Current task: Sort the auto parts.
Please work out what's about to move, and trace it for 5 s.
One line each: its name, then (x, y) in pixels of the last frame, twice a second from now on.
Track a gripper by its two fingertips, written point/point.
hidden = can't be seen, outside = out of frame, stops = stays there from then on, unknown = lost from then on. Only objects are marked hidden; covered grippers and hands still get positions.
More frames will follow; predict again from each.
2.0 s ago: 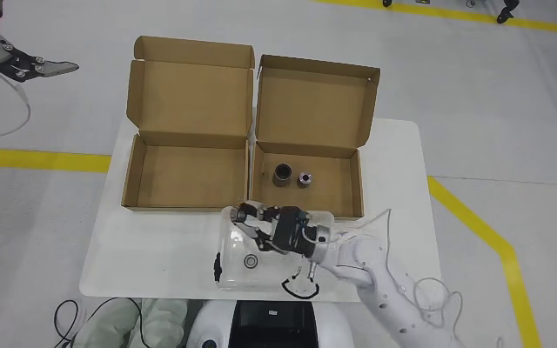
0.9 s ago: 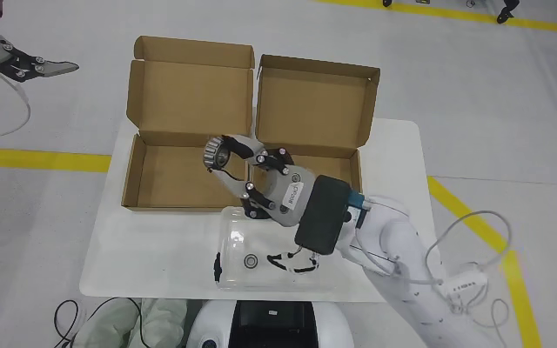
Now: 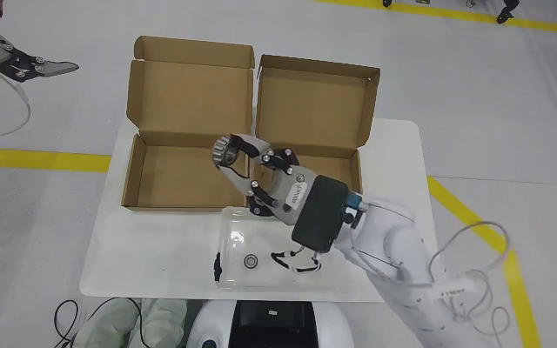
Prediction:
metal roller bearing: (225, 151) (227, 160) (225, 164) (224, 167) hidden hidden hidden hidden hidden (219, 184) (219, 184)
robot's right gripper: (221, 163)/(225, 155) (223, 169)/(226, 162) (218, 176)/(220, 171) (221, 173)/(223, 169) (218, 177)/(220, 174) (217, 186)/(219, 183) (211, 190)/(217, 177) (194, 190)/(202, 172) (186, 216)/(189, 195) (218, 257)/(218, 234) (245, 270)/(246, 248)

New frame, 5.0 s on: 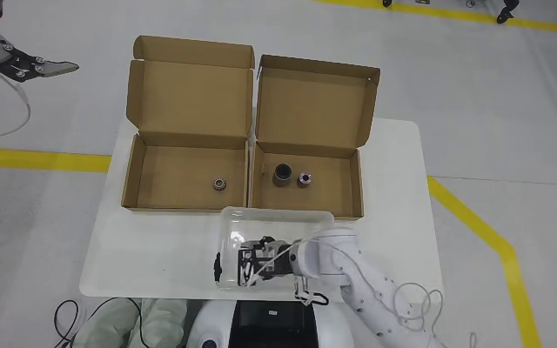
metal roller bearing: hidden hidden hidden hidden hidden (238, 248) (234, 226) (232, 196) (220, 165) (210, 147) (209, 150)
robot's right gripper: (245, 270)/(246, 248) (250, 276)/(250, 248) (249, 280)/(249, 245) (248, 268)/(248, 251) (244, 258)/(245, 248) (233, 256)/(234, 245) (231, 234)/(235, 220) (223, 210)/(228, 194) (214, 180)/(221, 160) (201, 164)/(211, 140) (199, 167)/(208, 145)

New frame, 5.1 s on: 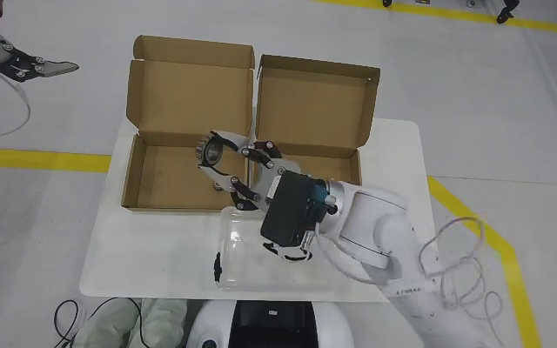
metal roller bearing: (209, 151) (221, 163) (222, 167) hidden hidden hidden hidden hidden hidden (218, 174) (218, 174)
robot's right gripper: (200, 167)/(209, 146) (214, 174)/(221, 160) (216, 175)/(222, 164) (213, 170)/(218, 161) (214, 173)/(218, 164) (209, 176)/(218, 162) (185, 176)/(196, 153) (175, 184)/(187, 157) (218, 203)/(245, 153) (264, 200)/(306, 154) (315, 208)/(368, 172)

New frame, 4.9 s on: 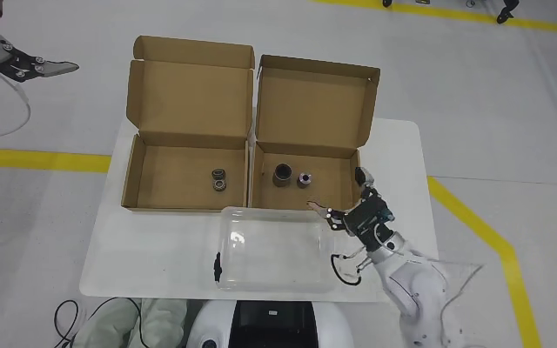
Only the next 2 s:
robot's right gripper: (307, 205)/(358, 167) (356, 224)/(419, 198) (388, 246)/(459, 228) (397, 245)/(472, 231) (397, 245)/(472, 231)

